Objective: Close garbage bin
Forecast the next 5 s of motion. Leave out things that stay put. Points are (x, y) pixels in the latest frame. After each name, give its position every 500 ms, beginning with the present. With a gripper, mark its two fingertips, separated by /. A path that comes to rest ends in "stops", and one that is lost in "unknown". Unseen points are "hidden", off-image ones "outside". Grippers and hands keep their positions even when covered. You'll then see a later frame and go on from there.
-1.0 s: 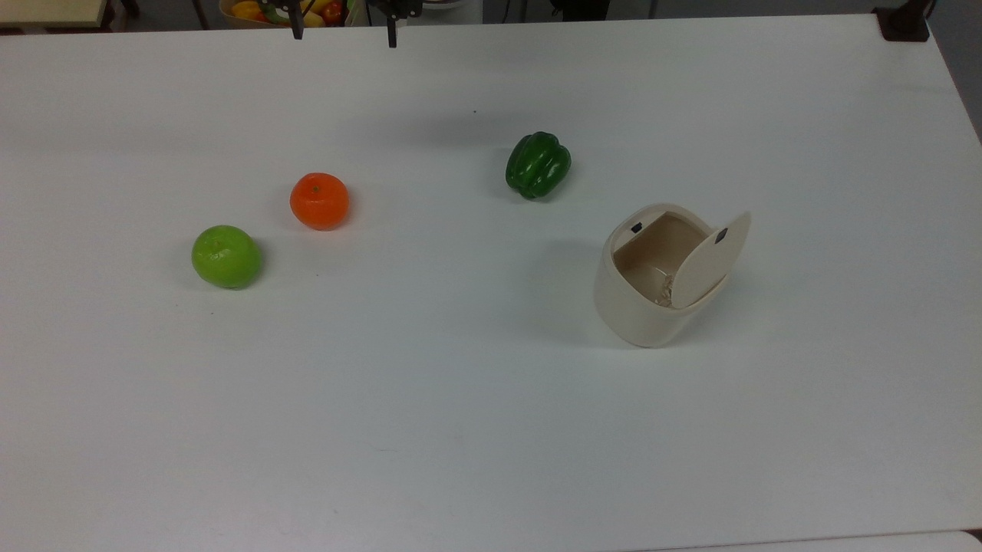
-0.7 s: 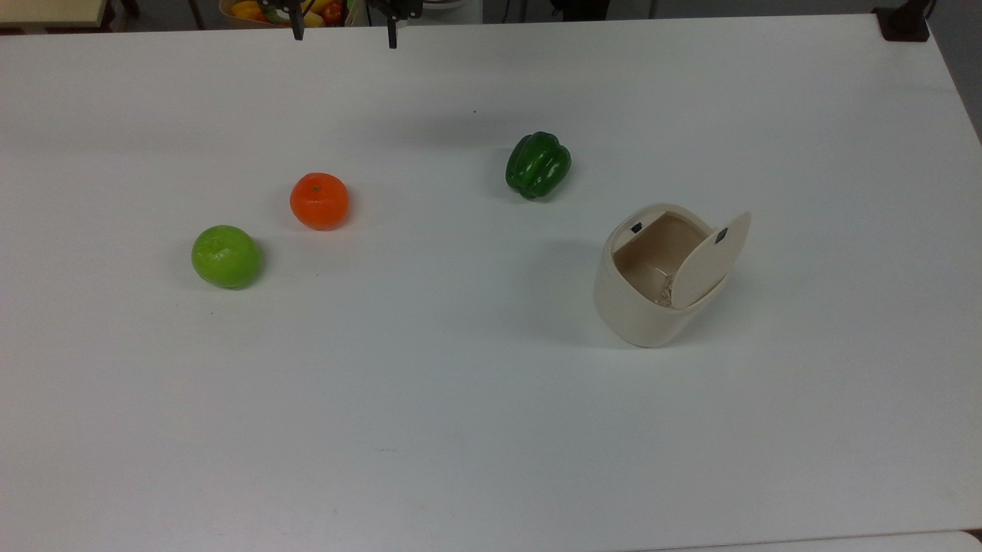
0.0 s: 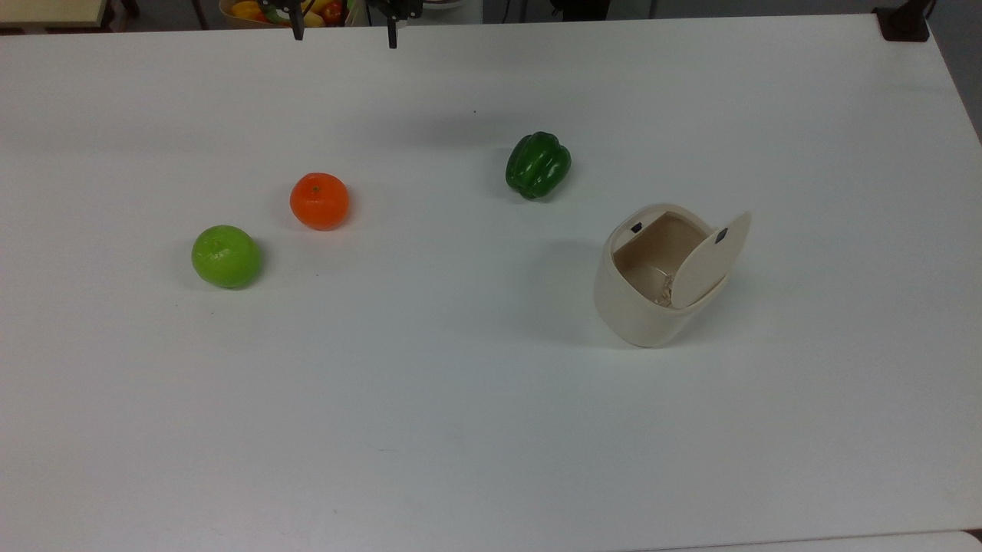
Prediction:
gripper: (310, 36)/(393, 44) (310, 36)/(393, 44) (312, 37)/(391, 45) (346, 49)/(353, 50) (351, 57)/(352, 57) (413, 140)/(414, 140) (561, 184)/(562, 184) (697, 227)/(698, 227) (753, 248)/(753, 247) (748, 248)/(749, 248) (719, 246)/(720, 246)

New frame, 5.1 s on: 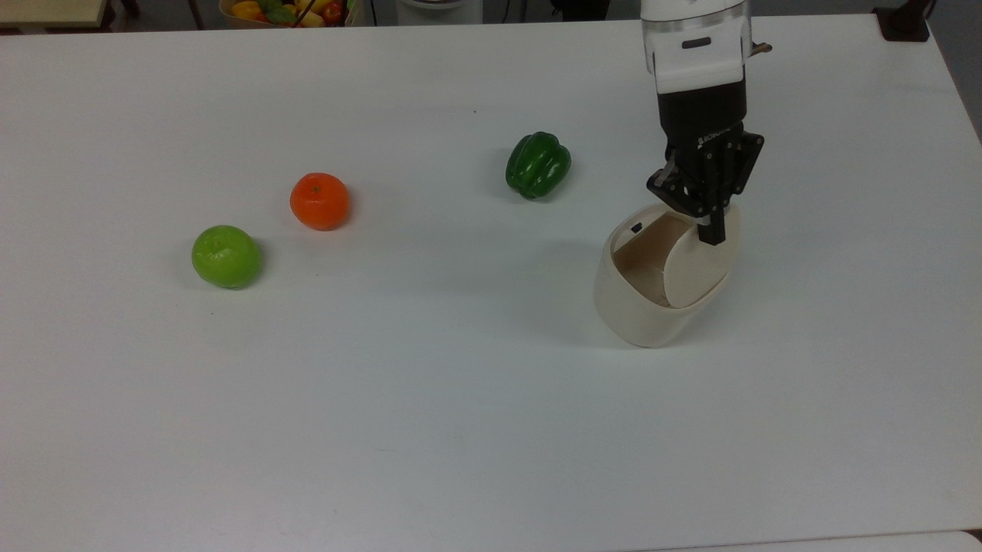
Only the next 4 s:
beige garbage bin lid: (701, 256) (683, 251) (672, 253) stops
gripper: (714, 245)/(715, 244) (672, 236)/(673, 236) (658, 237)/(658, 236) (655, 243)/(655, 243) (655, 244)/(655, 244) (655, 243)/(655, 243) (607, 194)/(608, 193) (461, 118)/(462, 118) (356, 49)/(358, 49)

